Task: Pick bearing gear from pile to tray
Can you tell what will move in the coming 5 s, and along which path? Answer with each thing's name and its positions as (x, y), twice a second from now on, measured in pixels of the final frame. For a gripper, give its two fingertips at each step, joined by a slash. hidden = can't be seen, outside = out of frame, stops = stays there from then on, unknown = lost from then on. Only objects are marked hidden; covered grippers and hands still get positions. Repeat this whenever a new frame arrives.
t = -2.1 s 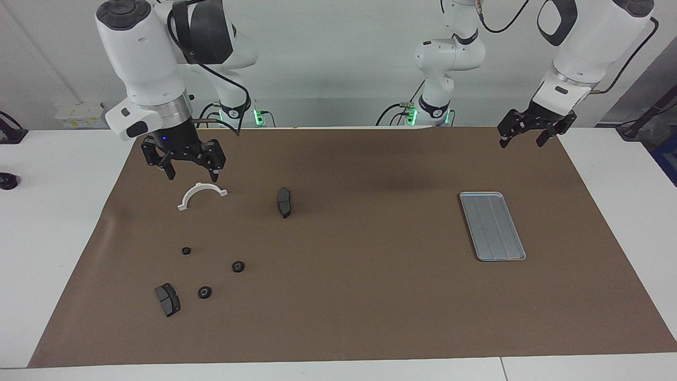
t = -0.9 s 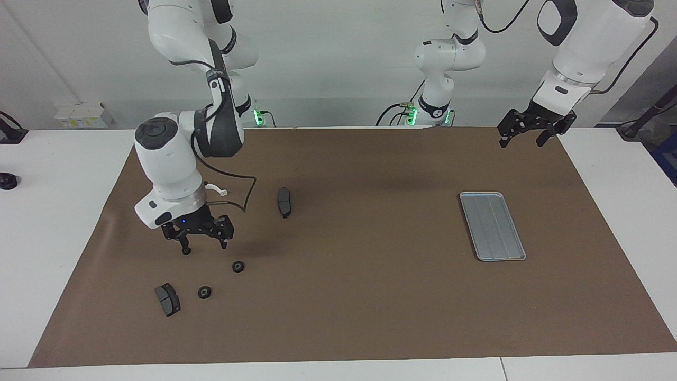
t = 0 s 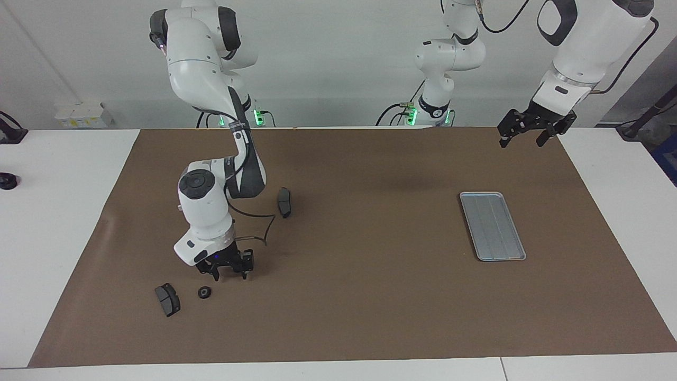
black bearing gear: (238, 267) (238, 267) (239, 267) (244, 267) (255, 267) (348, 240) (395, 220) (404, 215) (403, 222) stops
robot's left gripper: (505, 144)/(539, 143) (505, 144)/(539, 143) (505, 144)/(539, 143) (505, 144)/(539, 143) (505, 144)/(539, 143) (505, 144)/(539, 143) (505, 144)/(539, 143) (510, 162)/(542, 159) (503, 207)/(531, 200) (445, 232)/(469, 222) (402, 237)/(424, 225)
robot's right gripper: (220, 276)/(242, 275) (224, 272)/(244, 272) (233, 269)/(250, 269) (236, 269)/(247, 269) (278, 266)/(289, 265) (349, 247)/(361, 245) (393, 223)/(404, 220) (403, 218)/(414, 214) (397, 216)/(419, 209) (333, 257)/(358, 254) (216, 296)/(243, 295)

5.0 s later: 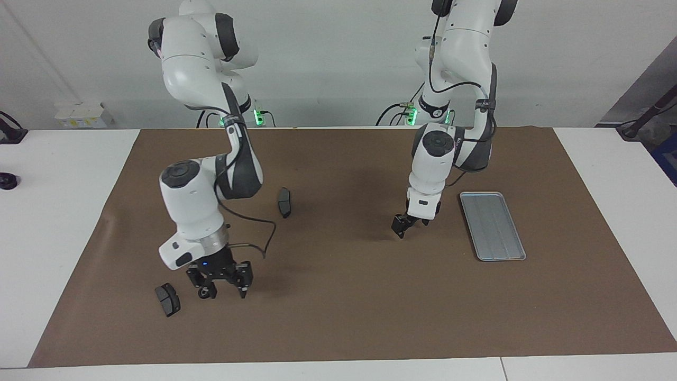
black bearing gear: (403, 223) (403, 223) (403, 223) (403, 223) (418, 219) (463, 206) (488, 201) (479, 206) (480, 212) stops
black bearing gear: (204, 292) (204, 292) (204, 292) (204, 292) (211, 292) (264, 286) (343, 261) (409, 224) (413, 215) (408, 225) (408, 225)
robot's left gripper: (402, 237)/(425, 225) (397, 233)/(415, 223) (397, 231)/(412, 221) (397, 227)/(407, 221) (412, 227)/(421, 222) (465, 202)/(473, 198) (490, 204)/(499, 201) (477, 207)/(486, 204) (477, 214)/(493, 210) (477, 201)/(504, 193) (423, 215)/(448, 206)
robot's right gripper: (219, 295)/(247, 295) (184, 301)/(209, 303) (192, 297)/(213, 299) (196, 294)/(211, 295) (199, 293)/(210, 295) (249, 293)/(261, 291) (343, 269)/(354, 264) (409, 227)/(419, 222) (411, 220)/(421, 214) (397, 233)/(413, 226) (320, 274)/(338, 271)

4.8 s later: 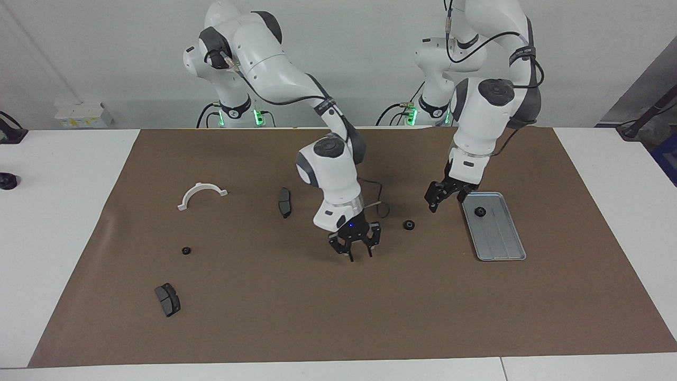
black bearing gear: (408, 225) (408, 225) (408, 225) (408, 225) (420, 225) (481, 205) (500, 201) (496, 203) stops
small black bearing gear: (186, 251) (186, 251) hidden hidden hidden hidden (186, 251) (186, 251) (185, 251) (198, 257) (243, 257)
robot's left gripper: (435, 210)/(461, 201) (399, 229)/(423, 219) (399, 232)/(422, 223) (404, 229)/(416, 225) (421, 227)/(430, 224) (485, 207)/(494, 203) (502, 204)/(510, 201) (495, 206)/(503, 203) (492, 207)/(514, 200) (511, 192)/(537, 184) (510, 167)/(541, 161)
robot's right gripper: (353, 260)/(370, 255) (253, 293)/(272, 291) (190, 291)/(209, 290) (187, 274)/(205, 273) (167, 270)/(185, 270) (176, 263)/(194, 264) (176, 249)/(192, 251) (178, 250)/(194, 251) (181, 247)/(189, 248) (186, 253)/(193, 253) (234, 263)/(242, 261)

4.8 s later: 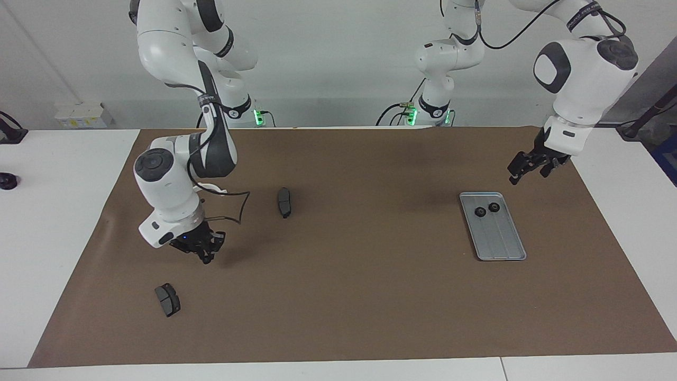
small black bearing gear: (206, 260) (281, 254) (346, 246) (386, 240) (399, 242) (399, 242) (399, 242) (399, 242) (400, 243) (427, 238) (479, 230)
robot's left gripper: (515, 182)/(544, 175) (497, 159)/(530, 155) (491, 162)/(524, 159) (491, 167)/(524, 164) (487, 182)/(518, 176) (440, 223)/(466, 213) (395, 246)/(418, 234) (393, 245)/(405, 239) (393, 244)/(402, 240) (414, 245)/(420, 241) (493, 223)/(499, 221)
robot's right gripper: (202, 257)/(210, 257) (282, 259)/(289, 257) (373, 240)/(379, 237) (399, 234)/(408, 231) (384, 242)/(403, 237) (340, 240)/(361, 237) (252, 228)/(275, 225) (169, 196)/(193, 195) (149, 166)/(173, 167) (142, 156)/(168, 156) (136, 156)/(172, 156)

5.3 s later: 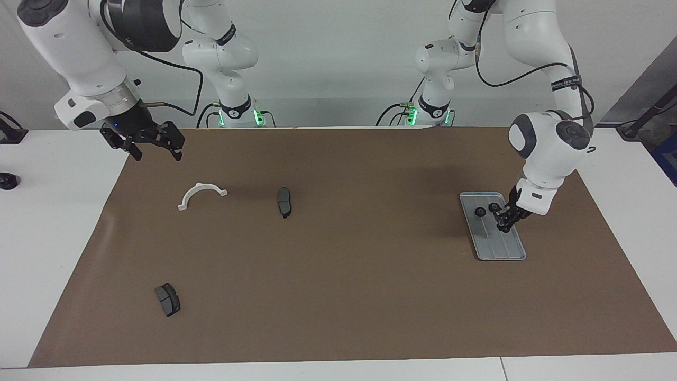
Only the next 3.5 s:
robot's left gripper: (502, 228)/(509, 226) (487, 230)/(495, 228) (494, 222)/(522, 217) (473, 184)/(505, 183) (491, 157)/(524, 154) (502, 140)/(536, 137) stops
robot's right gripper: (140, 157)/(177, 157) (139, 162)/(177, 163) (146, 164)/(184, 164) (154, 167)/(192, 166) stops

